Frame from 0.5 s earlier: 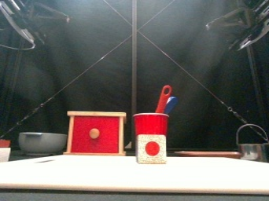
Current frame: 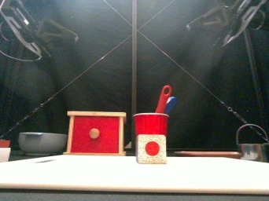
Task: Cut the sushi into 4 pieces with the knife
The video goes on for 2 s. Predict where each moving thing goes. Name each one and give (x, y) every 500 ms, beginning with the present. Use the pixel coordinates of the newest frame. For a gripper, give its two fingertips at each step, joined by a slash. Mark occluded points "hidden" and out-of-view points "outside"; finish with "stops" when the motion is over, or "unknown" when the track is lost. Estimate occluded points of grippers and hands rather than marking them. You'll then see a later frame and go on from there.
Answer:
left gripper: (77, 39)/(50, 56) (82, 45)/(55, 61) (83, 47)/(56, 62) (82, 49)/(55, 63) (82, 50)/(55, 64)
right gripper: (188, 28)/(214, 46) (161, 62)/(170, 66) (158, 79)/(160, 79) (161, 92)/(159, 91) (163, 102)/(159, 101)

